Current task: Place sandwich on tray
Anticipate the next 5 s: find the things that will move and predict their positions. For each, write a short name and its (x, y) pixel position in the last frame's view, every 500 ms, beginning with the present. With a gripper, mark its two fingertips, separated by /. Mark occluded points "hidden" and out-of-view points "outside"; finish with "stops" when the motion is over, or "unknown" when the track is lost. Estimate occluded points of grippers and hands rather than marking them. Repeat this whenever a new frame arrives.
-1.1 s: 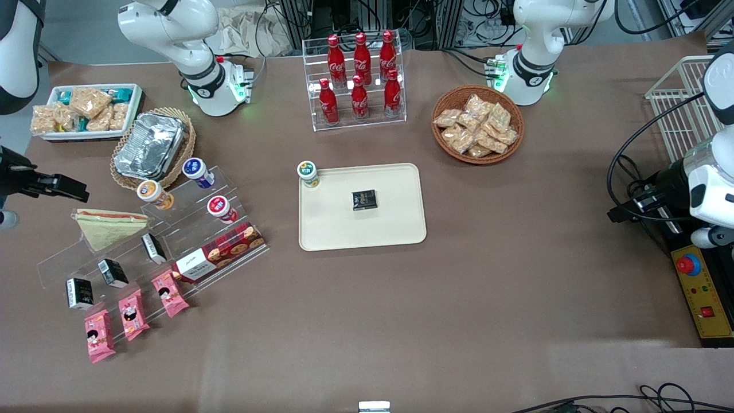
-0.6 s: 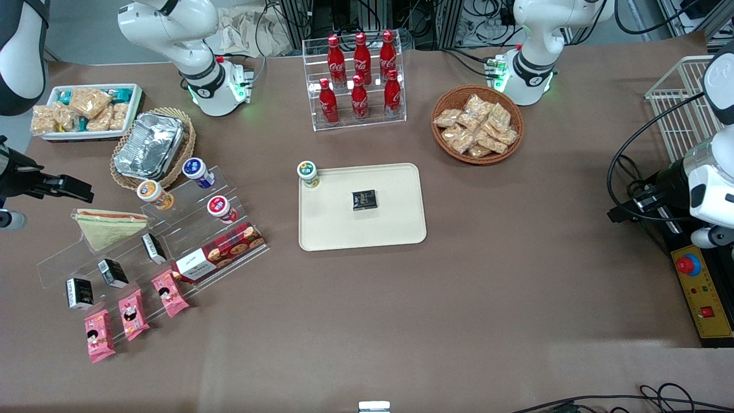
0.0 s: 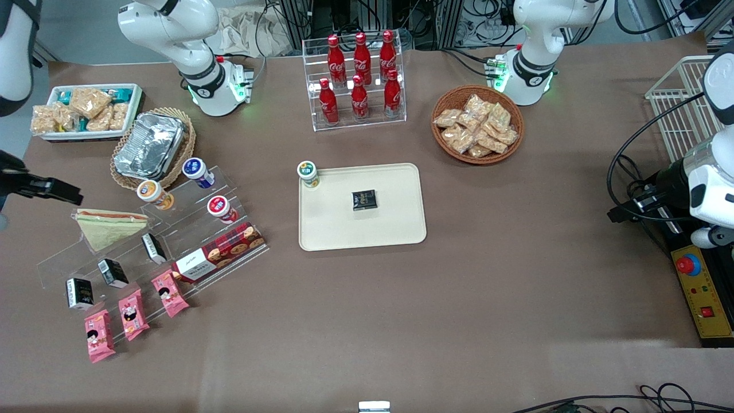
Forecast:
wrapped triangular sandwich: (108, 226) (108, 226) (108, 226) (108, 226) (108, 226) (108, 225) (109, 225) (117, 223) (130, 220) (171, 216) (272, 211)
gripper: (36, 193)/(79, 200) (25, 181)/(56, 201) (44, 185)/(55, 216) (76, 201)/(83, 231) (95, 206)/(100, 236) (100, 209)/(105, 237) (102, 219)/(105, 230) (76, 220)/(81, 226) (81, 211)/(88, 214) (158, 209)/(167, 208) (270, 198)/(278, 193)

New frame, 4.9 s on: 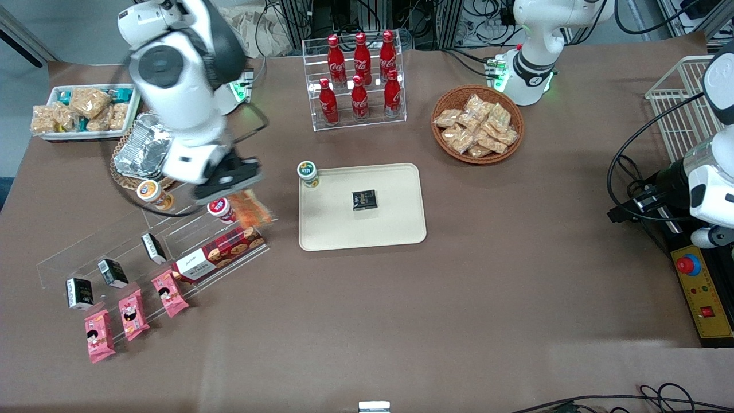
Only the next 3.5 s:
wrapped triangular sandwich: (250, 210) (326, 212) (339, 217) (353, 222) (367, 227) stops
gripper: (241, 199)/(249, 195) (309, 209)/(314, 203) (337, 226)/(339, 220) (363, 225)/(362, 219) (367, 232)/(367, 218) (340, 244)/(347, 216) (254, 227)/(281, 200) (136, 200)/(181, 185)

